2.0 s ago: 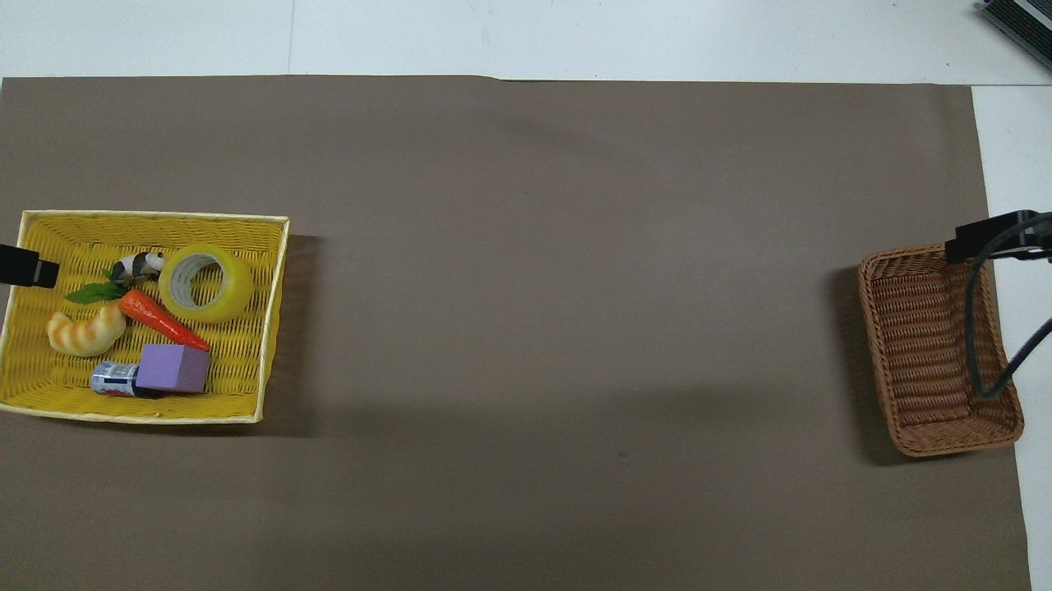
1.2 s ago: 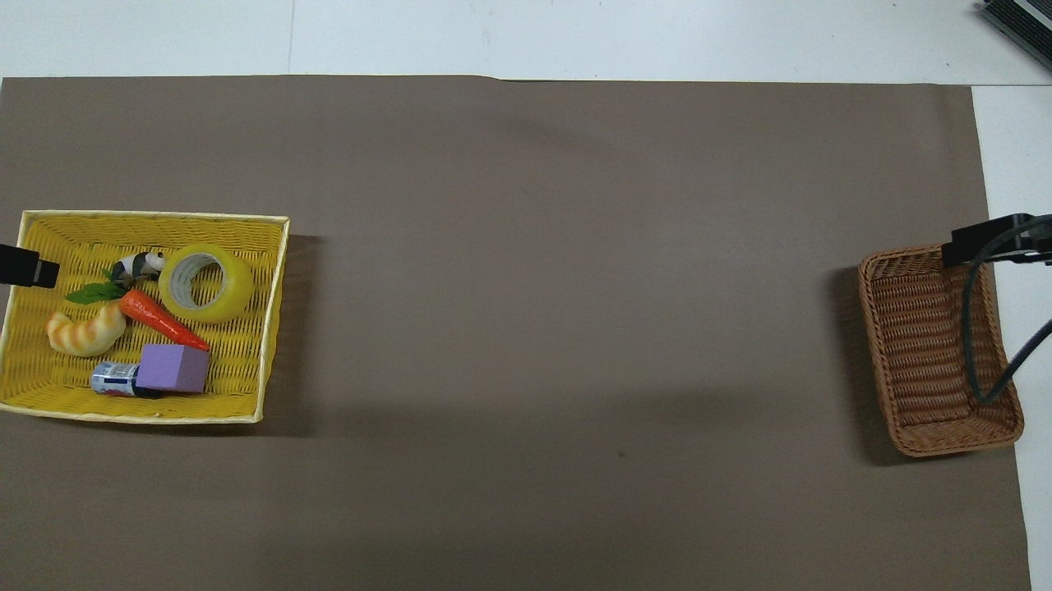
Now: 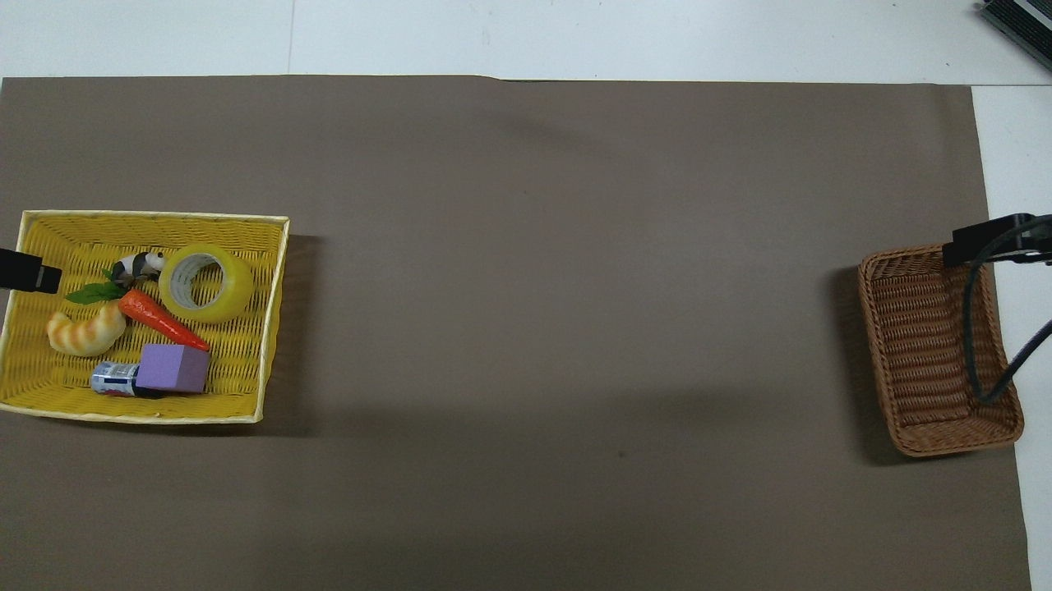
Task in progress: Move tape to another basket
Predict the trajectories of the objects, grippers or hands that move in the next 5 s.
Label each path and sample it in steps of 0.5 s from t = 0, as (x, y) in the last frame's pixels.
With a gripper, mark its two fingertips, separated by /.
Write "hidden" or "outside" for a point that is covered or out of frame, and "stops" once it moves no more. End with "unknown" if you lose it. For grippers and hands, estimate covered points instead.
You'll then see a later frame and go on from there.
yellow tape roll: (205, 284) (205, 284) (205, 284) (205, 284) (205, 284) (207, 290) (244, 278) (393, 285) (459, 297) (485, 297) (494, 292)
robot's left gripper: (47, 278)/outside (108, 254)/(23, 243) (177, 271)/(109, 261) (178, 271)/(117, 261) (188, 285)/(145, 278) (178, 285)/(163, 282) (217, 273)/(202, 271) (362, 282)/(347, 282) (440, 300)/(426, 302) (465, 297)/(450, 300) (465, 291)/(451, 294)
robot's right gripper: (1047, 253)/(951, 255) outside/(963, 257) (988, 279)/(904, 279) (881, 291)/(813, 292) (776, 292)/(727, 291) (671, 291)/(628, 285) (598, 285)/(557, 273) (516, 281)/(475, 262) (512, 278)/(471, 259) (506, 269)/(478, 258) (507, 264)/(479, 253)

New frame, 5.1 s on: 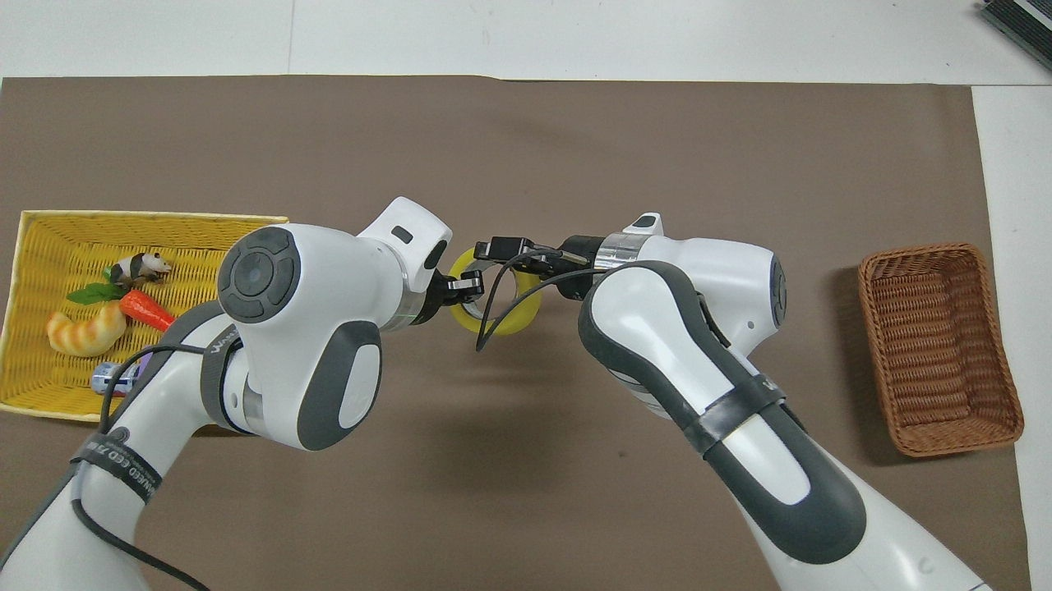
yellow tape roll: (495, 291) (489, 297) (499, 303) (549, 284) (729, 286) (858, 299) (930, 316) (941, 337) stops
robot's left gripper: (465, 290)/(451, 293) (455, 249)/(417, 260) (357, 240)/(294, 247) (206, 231)/(131, 216) (47, 226)/outside (11, 261)/outside stops
robot's right gripper: (507, 263)/(479, 251) (510, 279)/(483, 269) (518, 287)/(492, 278) (572, 266)/(546, 259) (743, 258)/(717, 253) (906, 293)/(873, 289) (1000, 322)/(964, 317) (985, 324)/(935, 318) (1049, 279)/(975, 279) (978, 277)/(893, 268) (1000, 289)/(910, 278)

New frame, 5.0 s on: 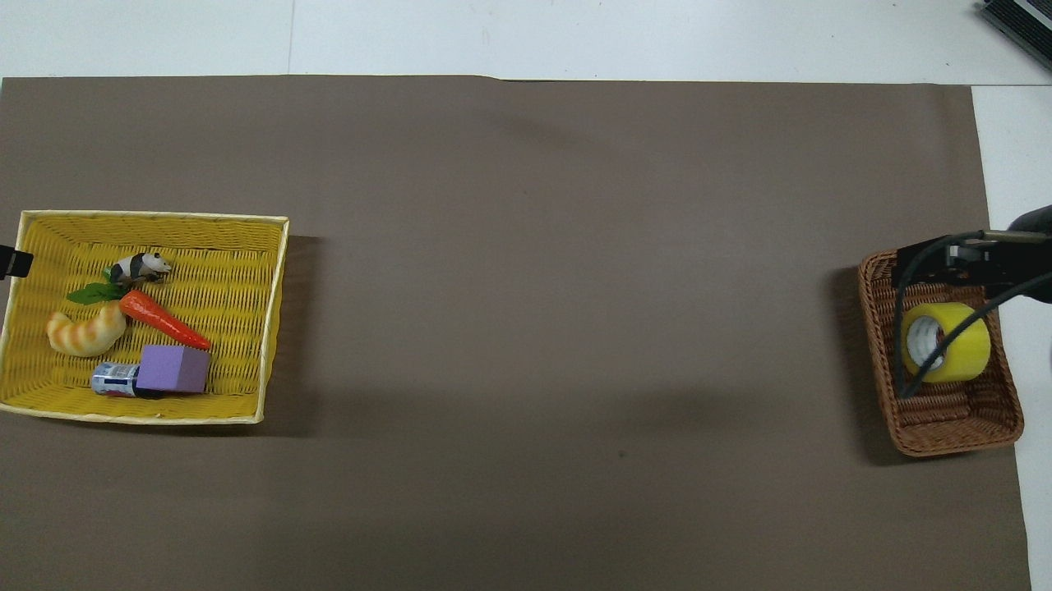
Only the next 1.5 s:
robot's right gripper: (989, 288)/(901, 277) (1049, 286)/(955, 271) outside/(956, 282) outside/(973, 295)

